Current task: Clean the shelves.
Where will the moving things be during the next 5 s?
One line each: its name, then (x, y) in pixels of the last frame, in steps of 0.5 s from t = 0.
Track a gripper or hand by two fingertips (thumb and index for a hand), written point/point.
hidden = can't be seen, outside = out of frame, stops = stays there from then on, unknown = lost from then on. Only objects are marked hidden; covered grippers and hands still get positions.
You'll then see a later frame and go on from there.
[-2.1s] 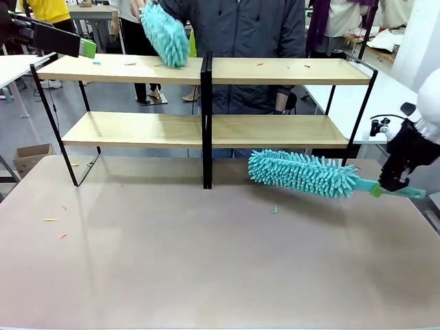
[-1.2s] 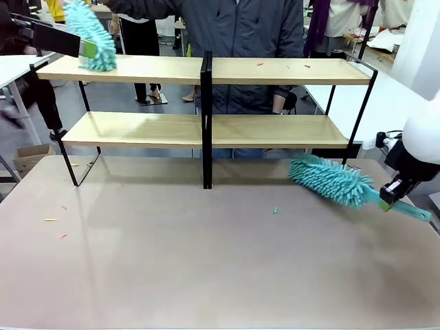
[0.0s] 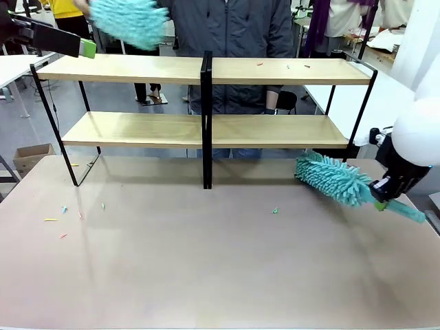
teal microfiber duster: (349, 186) (335, 188) (331, 188) (338, 194) (367, 188) (396, 181) (402, 184) (399, 179) (418, 69) (425, 17) (425, 17)
teal microfiber duster: (125, 19) (203, 131) (205, 144) hidden hidden (214, 140) stops
hand on the left: (92, 7)/(88, 14) (172, 107)/(167, 111) (195, 146)/(190, 154) (193, 151)/(189, 157) (199, 144)/(196, 151) (206, 137)/(202, 144) outside outside outside outside outside
hand on the right: (263, 139)/(267, 146) (263, 148)/(267, 148) (267, 150)/(271, 152) (276, 155)/(282, 155) outside outside outside outside outside outside outside
robot's right gripper: (382, 208)/(378, 209) (356, 213)/(351, 213) (348, 216)/(343, 215) (357, 219)/(352, 218) (388, 225)/(383, 223) (427, 209)/(421, 207) outside outside outside outside outside

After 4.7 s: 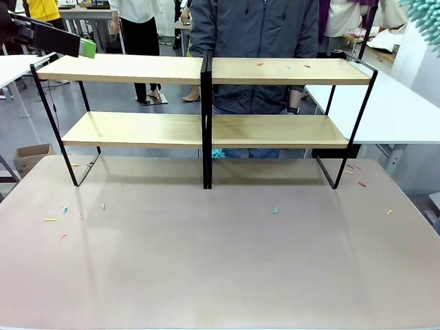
teal microfiber duster: (423, 18) (426, 16) (425, 17) (409, 28) (338, 68) (299, 64) (282, 31) (313, 43) (344, 56) (399, 49) (363, 34)
small red scrap: (260, 64) (260, 64) (260, 64) (260, 64) hidden hidden (260, 64) hidden hidden hidden (366, 181)
small pale teal scrap: (288, 67) (288, 67) (288, 67) (288, 67) hidden hidden (288, 67) hidden hidden hidden (371, 188)
small dark red scrap: (307, 66) (307, 66) (307, 66) (307, 66) hidden hidden (307, 66) hidden hidden hidden (353, 180)
robot's right gripper: outside outside outside outside (362, 116)/(360, 120) (365, 107)/(363, 111) (327, 48)/(323, 51) (319, 68)/(314, 70) (364, 74)/(357, 75) (423, 63)/(414, 64) (389, 53)/(383, 54)

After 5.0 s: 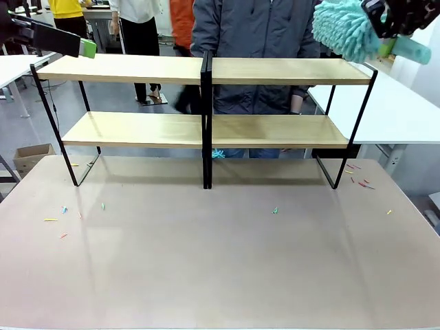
teal microfiber duster: (363, 34) (330, 19) (422, 9) (407, 24) (407, 22) (407, 21) (392, 27) (361, 106) (338, 157) (327, 187) (331, 217)
robot's left gripper: (94, 54)/(57, 40) (94, 54)/(57, 40) (94, 54)/(57, 40) (94, 54)/(57, 40) (94, 54)/(57, 40) (94, 54)/(57, 40) (94, 54)/(57, 40) (85, 85)/(63, 92) outside outside outside
robot's right gripper: (389, 53)/(383, 54) (399, 42)/(397, 43) outside outside outside outside outside (436, 146)/(437, 152) (402, 146)/(404, 151) (384, 185)/(386, 189) (392, 185)/(405, 209)

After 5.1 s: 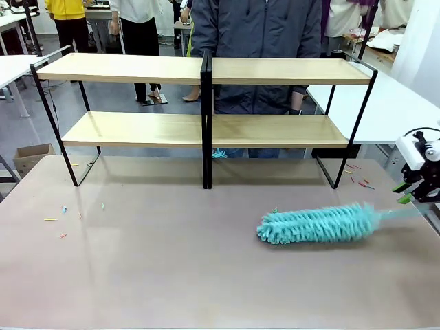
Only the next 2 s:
teal microfiber duster: (219, 140) (217, 140) (212, 143) (206, 146) (201, 150)
hand on the left: outside outside (207, 136)/(203, 143) (202, 141)/(198, 148) (197, 146)/(193, 153)
robot's right gripper: (395, 180)/(409, 208) (438, 183)/(439, 200) (417, 186)/(415, 171) (404, 180)/(401, 158) (407, 178)/(404, 156)

